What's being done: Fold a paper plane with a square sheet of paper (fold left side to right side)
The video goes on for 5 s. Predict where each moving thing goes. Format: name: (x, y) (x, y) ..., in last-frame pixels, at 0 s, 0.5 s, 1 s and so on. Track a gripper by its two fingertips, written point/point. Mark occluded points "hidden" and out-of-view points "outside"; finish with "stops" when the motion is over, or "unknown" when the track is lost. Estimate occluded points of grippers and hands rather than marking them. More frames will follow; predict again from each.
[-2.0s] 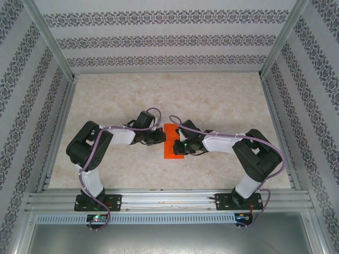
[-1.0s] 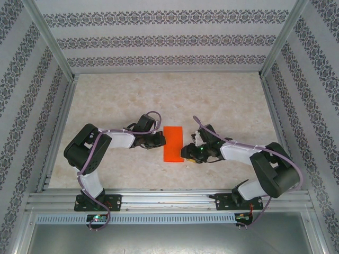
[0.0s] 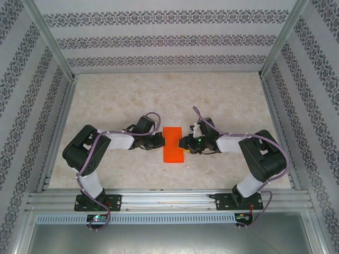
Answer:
robot's left gripper: (165, 144)/(165, 144) (164, 145)/(165, 145) (161, 141)/(164, 141) (172, 155)/(181, 162) (177, 155)/(185, 165) (178, 158)/(179, 159) (177, 156)/(177, 156) (175, 156)/(175, 156) (175, 156)/(176, 156) (171, 155)/(171, 155) (169, 154)/(169, 154)
robot's right gripper: (178, 146)/(181, 148) (180, 144)/(181, 145) (181, 145)/(181, 145) (182, 145)/(182, 145) (182, 144)/(182, 144) (182, 144)/(182, 144) (190, 133)/(193, 136) (187, 156)/(187, 156) (182, 162)/(182, 162) stops

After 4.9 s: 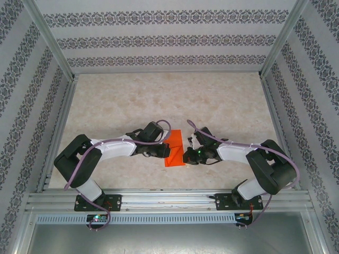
robot's right gripper: (183, 161)/(183, 161) (183, 161)/(183, 161) (183, 161)/(183, 161) (183, 161)/(183, 161) (183, 162)/(183, 162) (183, 162)/(183, 162) (183, 162)/(183, 162) (183, 161)/(183, 161) (183, 161)/(183, 161) (177, 153)/(177, 153) (172, 151)/(172, 151)

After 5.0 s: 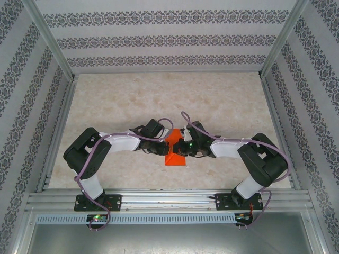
robot's left gripper: (168, 152)/(168, 152) (168, 152)/(168, 152) (167, 151)/(168, 151) (165, 148)/(165, 148) (171, 160)/(172, 160) (171, 162)/(171, 162) stops
robot's right gripper: (172, 151)/(172, 151) (173, 153)/(173, 153) (174, 154)/(174, 154) (174, 154)/(174, 154) (174, 154)/(174, 154) (174, 154)/(174, 154) (174, 154)/(174, 154) (174, 154)/(174, 154) (173, 157)/(173, 157) (174, 156)/(174, 156) (179, 151)/(179, 151)

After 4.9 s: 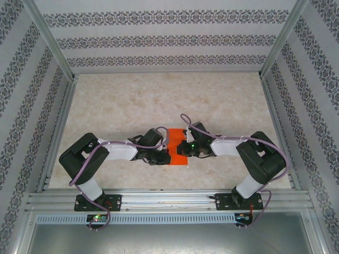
robot's left gripper: (170, 163)/(170, 163) (170, 162)/(170, 162) (170, 162)/(170, 162) (170, 162)/(170, 162) (172, 160)/(172, 160) (176, 157)/(176, 157) (174, 159)/(174, 159) (167, 164)/(167, 164) (160, 160)/(163, 160) (166, 149)/(171, 148) (170, 148)/(170, 148)
robot's right gripper: (178, 152)/(178, 152) (183, 148)/(183, 148) (189, 142)/(189, 142) (180, 146)/(180, 146) (180, 148)/(180, 148) (180, 148)/(180, 148) (180, 148)/(180, 148) (180, 148)/(180, 148) (179, 141)/(185, 142) (186, 144)/(197, 147) (187, 146)/(194, 148)

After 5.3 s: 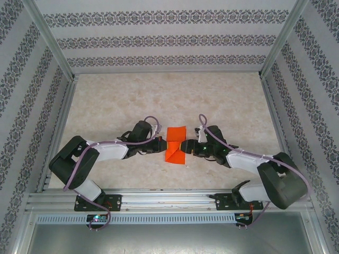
orange folded paper: (176, 145) (180, 134) (184, 123) (187, 111) (180, 106) (176, 108) (173, 114) (162, 128) (153, 145) (162, 150) (168, 150)
robot's left gripper: (168, 147)/(168, 147) (167, 147)/(167, 147) (160, 139)/(166, 138) (147, 125)/(156, 125) (167, 121)/(170, 122) (170, 121)/(171, 121) (170, 122)/(170, 122) (163, 140)/(163, 141) (150, 154)/(150, 154) (165, 157)/(166, 157) (173, 152)/(181, 150)
robot's right gripper: (180, 147)/(186, 149) (170, 145)/(174, 147) (175, 138)/(175, 138) (184, 118)/(184, 118) (175, 116)/(175, 116) (173, 116)/(173, 116) (183, 115)/(185, 114) (203, 126)/(215, 128) (210, 129)/(225, 133) (210, 131)/(224, 135) (207, 136)/(219, 140)

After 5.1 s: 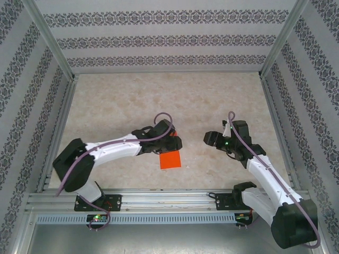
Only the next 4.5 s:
robot's left gripper: (171, 147)/(179, 146) (150, 139)/(158, 137) (150, 141)/(157, 139) (154, 147)/(160, 145) (158, 155)/(162, 154) (160, 157)/(163, 156) (163, 154)/(164, 153) (163, 152)/(164, 152) stops
robot's right gripper: (205, 137)/(215, 141) (185, 148)/(185, 148) (178, 150)/(178, 150) (178, 152)/(178, 152) (178, 152)/(178, 152) (178, 152)/(178, 152) (178, 152)/(178, 152) (177, 144)/(182, 145) (173, 164)/(182, 155) (166, 172)/(175, 157)

